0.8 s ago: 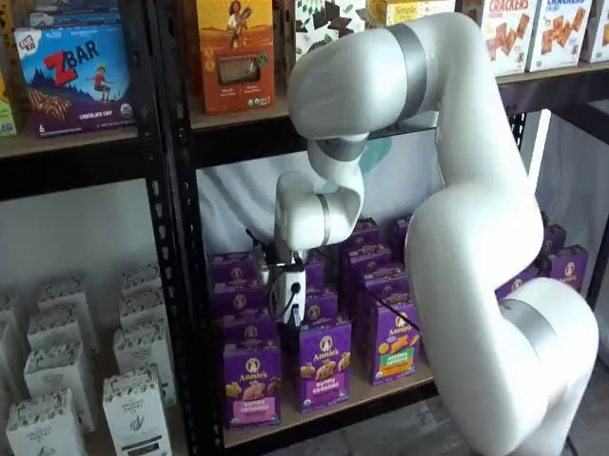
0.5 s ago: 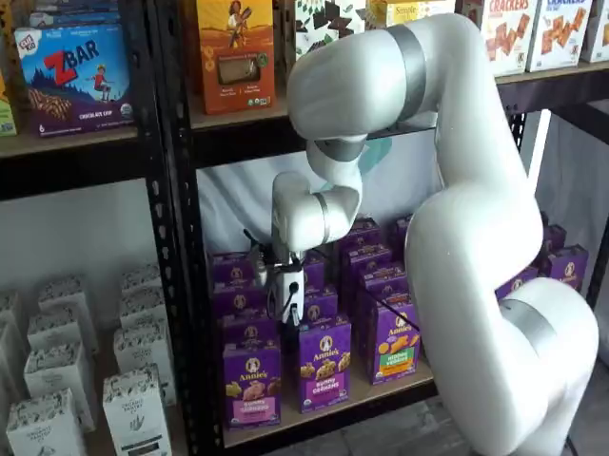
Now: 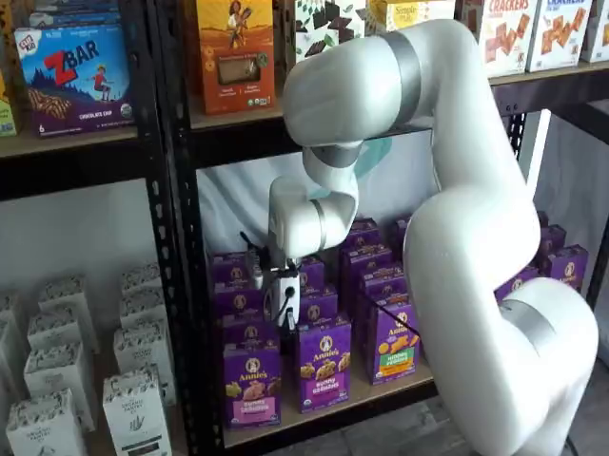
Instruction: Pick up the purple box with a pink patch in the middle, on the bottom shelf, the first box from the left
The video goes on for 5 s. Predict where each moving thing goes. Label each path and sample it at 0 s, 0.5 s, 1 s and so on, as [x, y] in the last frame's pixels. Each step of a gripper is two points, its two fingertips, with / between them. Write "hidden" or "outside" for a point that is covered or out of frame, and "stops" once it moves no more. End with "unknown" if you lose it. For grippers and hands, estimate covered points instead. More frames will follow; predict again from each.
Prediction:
robot gripper: [285, 353]/[281, 333] [279, 358]/[274, 337] [272, 363]/[267, 342] [269, 370]/[264, 348] [268, 375]/[263, 353] [267, 379]/[262, 357] [266, 380]/[262, 359] [266, 379]/[262, 360] stops

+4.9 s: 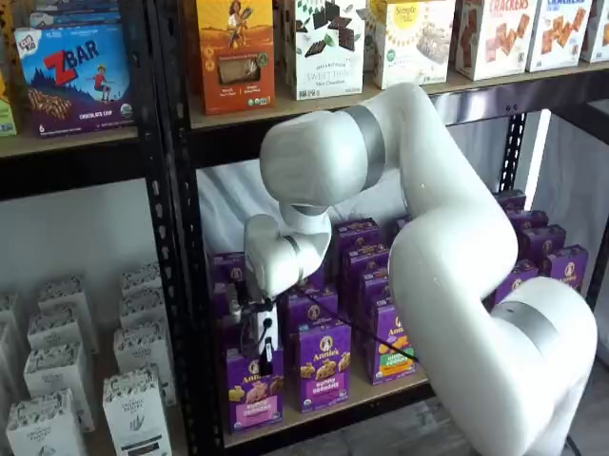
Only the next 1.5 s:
purple box with pink patch: [255, 388] [259, 390] [263, 392] [266, 393]

